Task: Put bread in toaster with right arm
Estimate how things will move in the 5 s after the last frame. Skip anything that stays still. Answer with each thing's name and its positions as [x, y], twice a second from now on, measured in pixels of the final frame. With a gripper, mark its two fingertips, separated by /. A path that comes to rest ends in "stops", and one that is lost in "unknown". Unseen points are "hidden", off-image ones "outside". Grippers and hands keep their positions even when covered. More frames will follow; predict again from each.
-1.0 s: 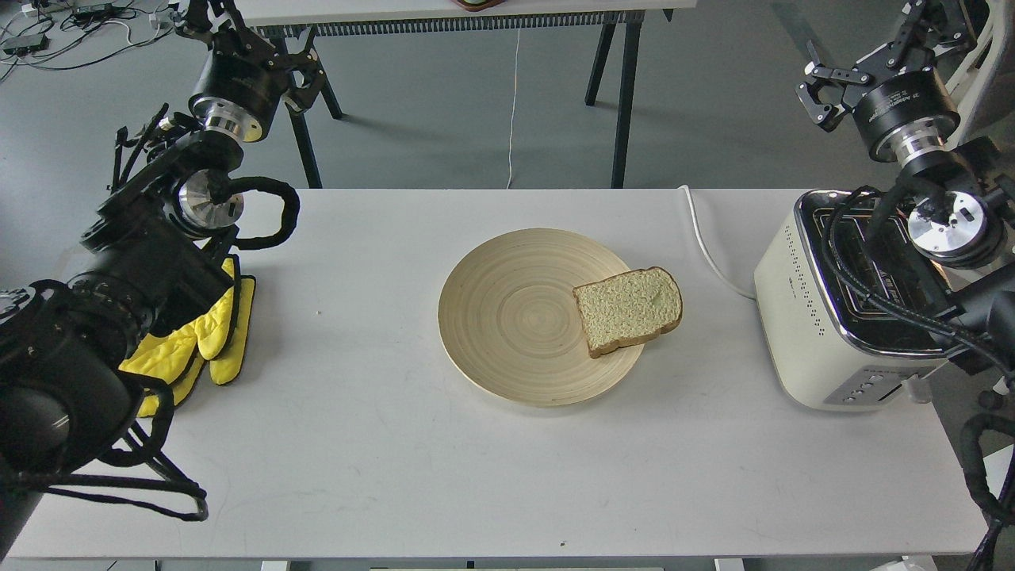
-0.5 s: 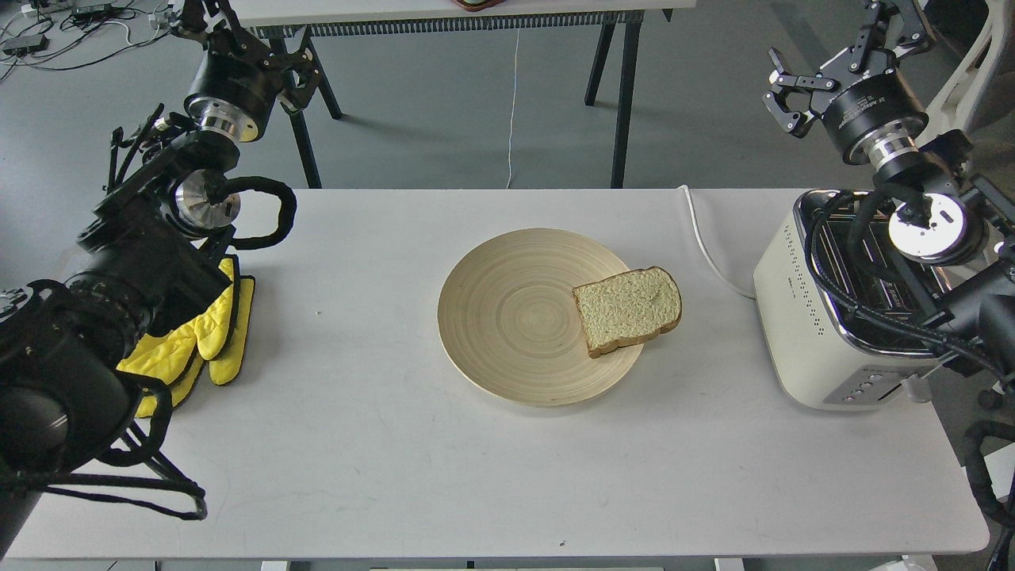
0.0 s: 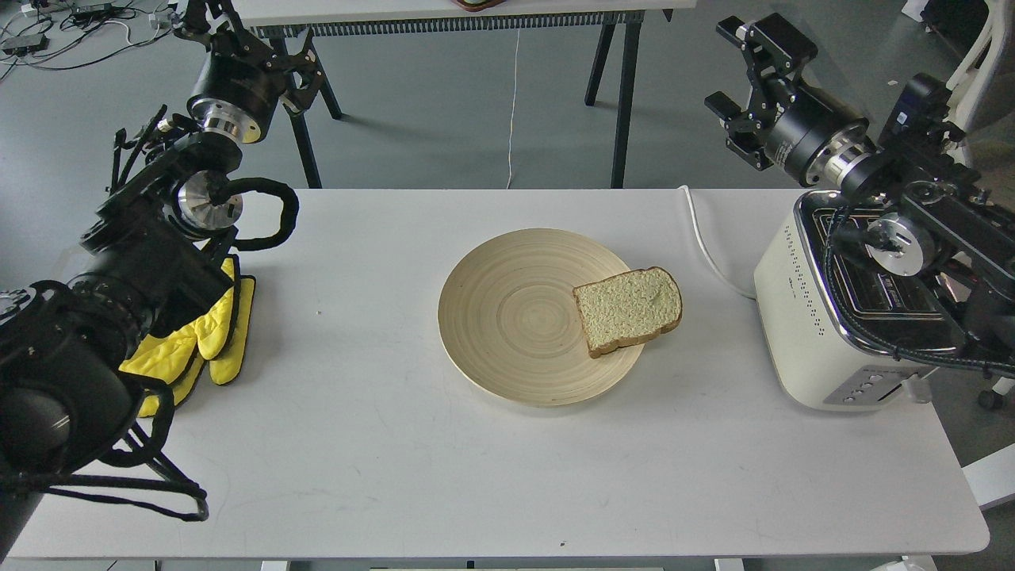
slice of bread: [628, 309] [628, 309] [628, 309] [628, 309] [628, 309] [627, 305] [626, 288] [780, 177] [917, 207] [912, 217] [904, 225]
robot's right gripper: [715, 45]/[709, 108] [629, 209]/[666, 237] [657, 249]/[699, 272] [669, 275]/[707, 299] [657, 298]/[685, 317] [665, 307]/[668, 309] [655, 281]/[655, 282] [834, 146]/[834, 146] [987, 185]/[988, 185] [956, 195]/[956, 195] [948, 201]/[949, 201]

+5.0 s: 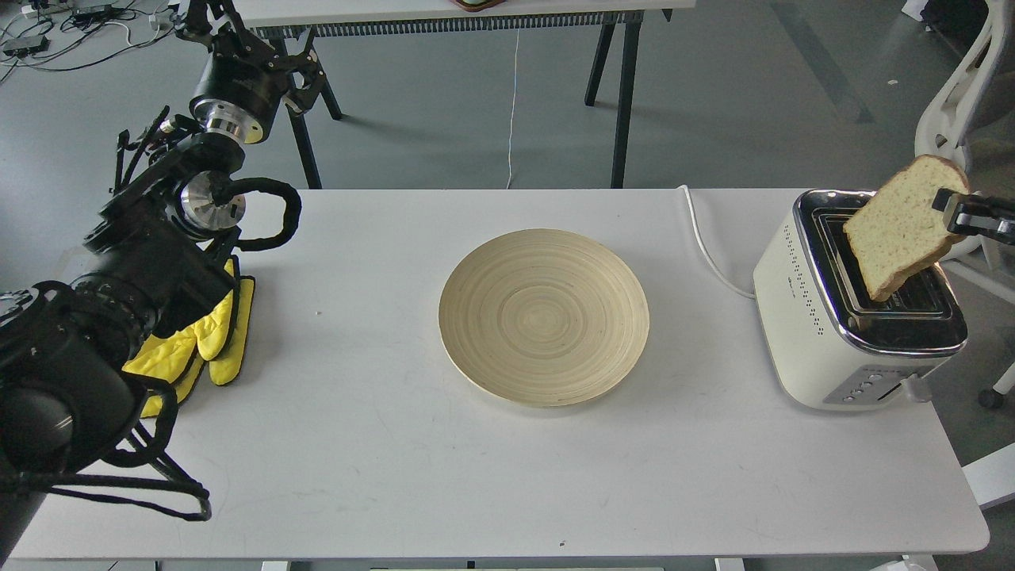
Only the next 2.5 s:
slice of bread: [904, 225] [898, 233] [881, 245] [855, 259] stops
robot's right gripper: [948, 201]/[949, 201] [947, 211]/[949, 211] [885, 224]/[953, 231] [856, 91]/[896, 133] outside outside/[804, 23]

